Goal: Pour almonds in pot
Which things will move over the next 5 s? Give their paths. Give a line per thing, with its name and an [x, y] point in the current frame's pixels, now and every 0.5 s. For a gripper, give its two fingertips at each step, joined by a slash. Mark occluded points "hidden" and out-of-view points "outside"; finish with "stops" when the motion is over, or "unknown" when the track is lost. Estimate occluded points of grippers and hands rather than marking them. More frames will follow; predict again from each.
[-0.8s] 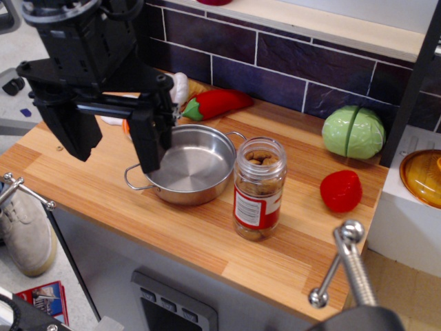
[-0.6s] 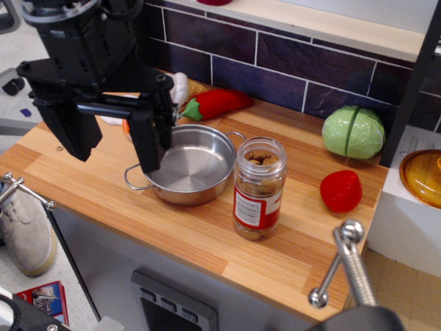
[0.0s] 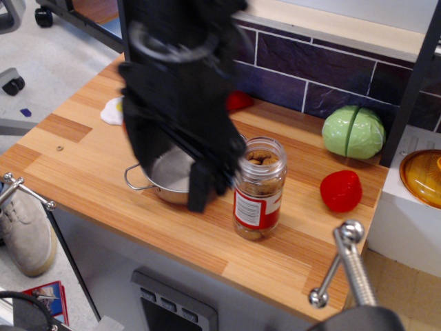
clear almond jar with red label: [259, 189] [259, 189] [259, 189] [259, 189] [259, 189] [256, 187] [240, 191] [218, 187] [224, 180] [225, 168] [222, 151]
steel pot: [188, 164] [188, 164] [188, 164] [188, 164] [188, 164] [188, 164] [188, 164] [182, 160] stops
black gripper: [147, 171]/[196, 210] [218, 156]/[243, 222] [253, 164]/[261, 221] [287, 172]/[279, 221] [288, 160]/[272, 205] [271, 157]/[253, 200] [243, 164]/[224, 208] [216, 165]/[195, 207] [215, 163]/[201, 200] [213, 154]/[199, 182] [215, 138]/[197, 161]

